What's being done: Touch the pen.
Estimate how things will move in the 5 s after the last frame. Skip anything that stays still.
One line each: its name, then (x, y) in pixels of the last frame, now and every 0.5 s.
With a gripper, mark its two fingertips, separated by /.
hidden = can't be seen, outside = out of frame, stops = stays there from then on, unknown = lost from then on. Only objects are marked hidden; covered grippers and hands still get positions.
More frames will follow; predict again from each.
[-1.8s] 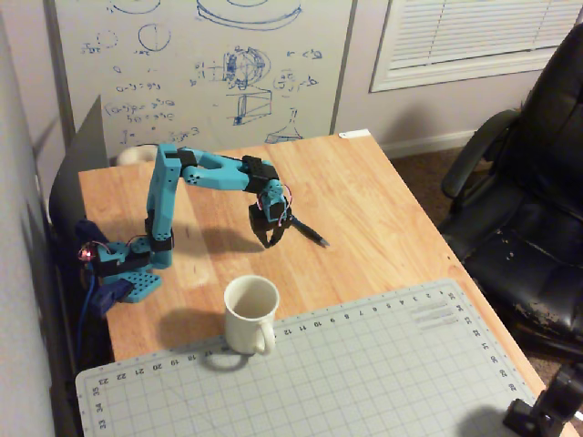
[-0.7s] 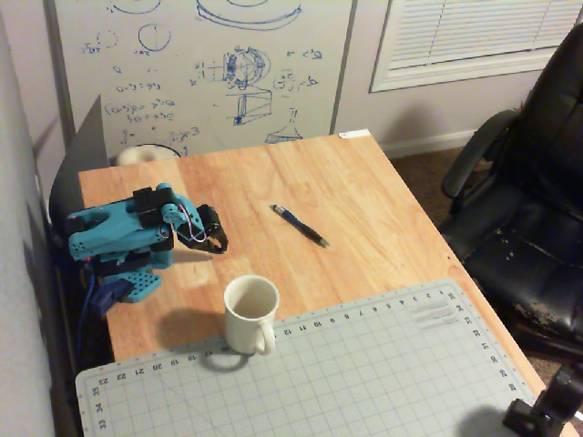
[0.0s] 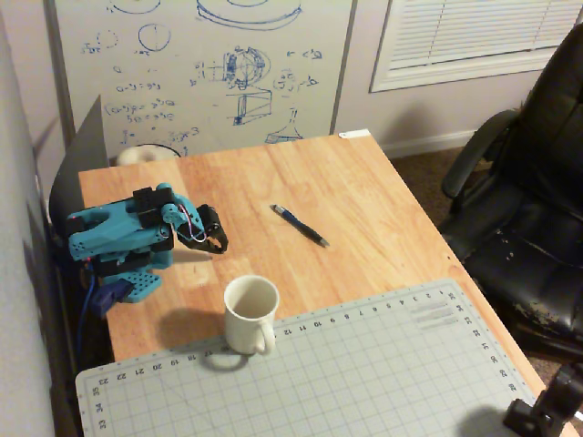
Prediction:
black robot gripper: (220, 252)/(225, 250) (220, 252)/(225, 250) (220, 252)/(225, 250) (220, 252)/(225, 250) (221, 252)/(225, 250) (221, 252)/(226, 250) (223, 246)/(227, 245) (234, 231)/(239, 229) (256, 211)/(261, 208) (272, 194)/(277, 191) (284, 191)/(288, 188)

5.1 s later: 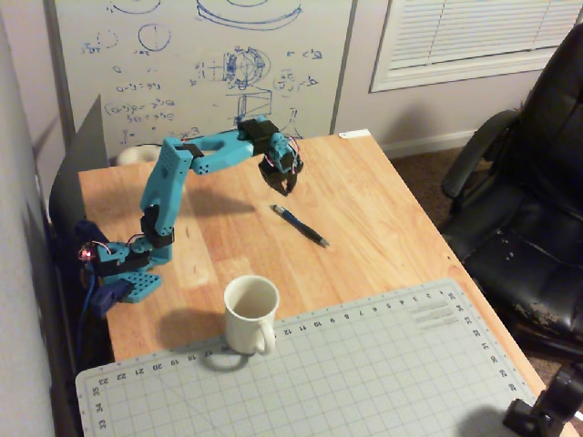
black robot gripper: (285, 195)/(289, 192) (291, 213)/(295, 210) (299, 214)/(302, 212) (290, 218)/(295, 215) (288, 219)/(293, 217) (291, 222)/(295, 219) (298, 216)/(303, 214) (306, 216)/(310, 215) stops

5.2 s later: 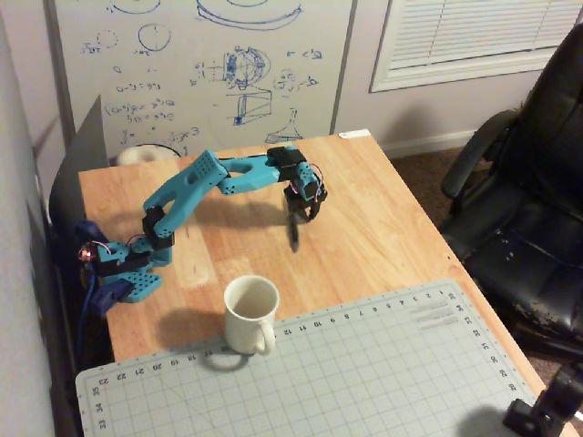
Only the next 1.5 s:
black and blue pen: (292, 225) (281, 224) (269, 226) (268, 226)
black robot gripper: (306, 222)/(311, 219) (304, 222)/(309, 220) (276, 229)/(281, 228) (275, 229)/(281, 228)

